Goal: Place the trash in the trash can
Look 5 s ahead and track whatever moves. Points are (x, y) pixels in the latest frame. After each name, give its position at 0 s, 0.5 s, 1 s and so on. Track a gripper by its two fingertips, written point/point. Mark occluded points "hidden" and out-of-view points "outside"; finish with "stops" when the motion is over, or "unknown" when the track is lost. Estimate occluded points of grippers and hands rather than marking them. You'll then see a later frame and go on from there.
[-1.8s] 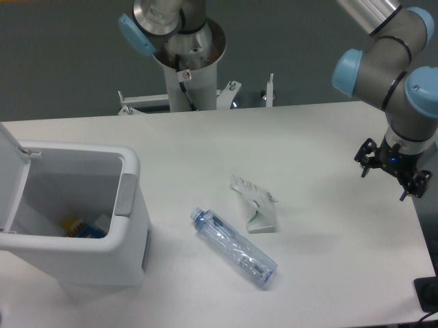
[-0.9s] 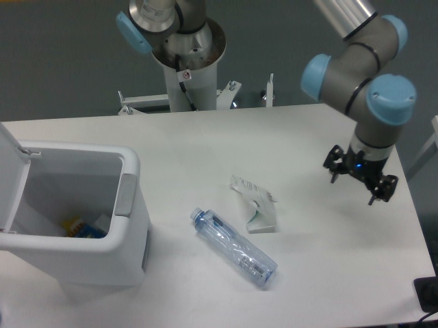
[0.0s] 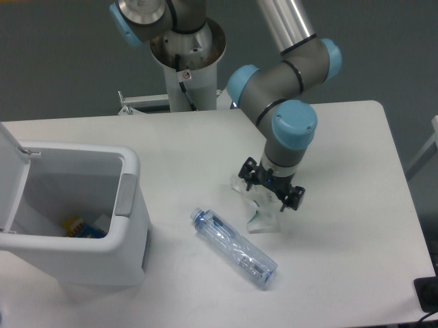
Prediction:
white plastic wrapper: (257, 204) (256, 206) (260, 211) (269, 218) (278, 230) (278, 245) (246, 250) (184, 233) (114, 207) (73, 199) (87, 225)
gripper: (285, 207)/(253, 188) (261, 209)/(228, 194) (252, 204)/(251, 204) (261, 205)/(261, 205) (283, 213)/(283, 213) (288, 228)/(288, 228) (266, 230)/(266, 230) (187, 206)/(187, 206) (119, 177)/(119, 177) (69, 171)/(54, 164) (123, 188)/(68, 167)

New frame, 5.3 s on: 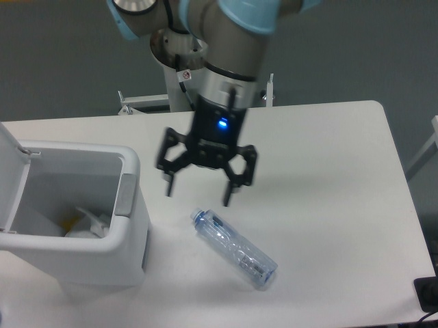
clear plastic bottle: (235, 248) (235, 248) (235, 248) (235, 248) (235, 248) (236, 247) (241, 242) (236, 249) (233, 258) (226, 259) (180, 244)
gripper: (219, 201)/(167, 191) (275, 224)/(232, 225) (282, 235)/(244, 244) (276, 251)/(240, 263) (271, 257)/(236, 270) (270, 258)/(239, 270) (263, 261)/(245, 269) (260, 271)/(239, 279) (255, 280)/(231, 289) (268, 293)/(236, 300) (223, 268)/(185, 265)

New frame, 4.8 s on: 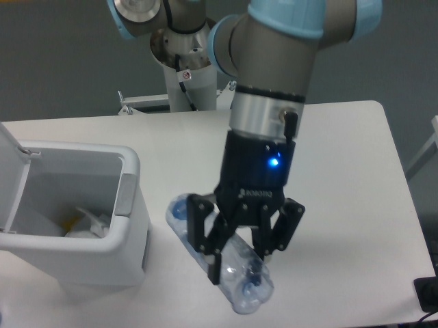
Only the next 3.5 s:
clear plastic bottle: (220, 253) (129, 234) (79, 233) (74, 231) (88, 230) stops
gripper: (254, 282)/(219, 284) (151, 264)/(109, 255) (74, 263)/(38, 249) (84, 260)/(25, 232) (173, 268)/(115, 250) (307, 257)/(257, 247) (371, 236)/(325, 229) (391, 220)/(349, 207)

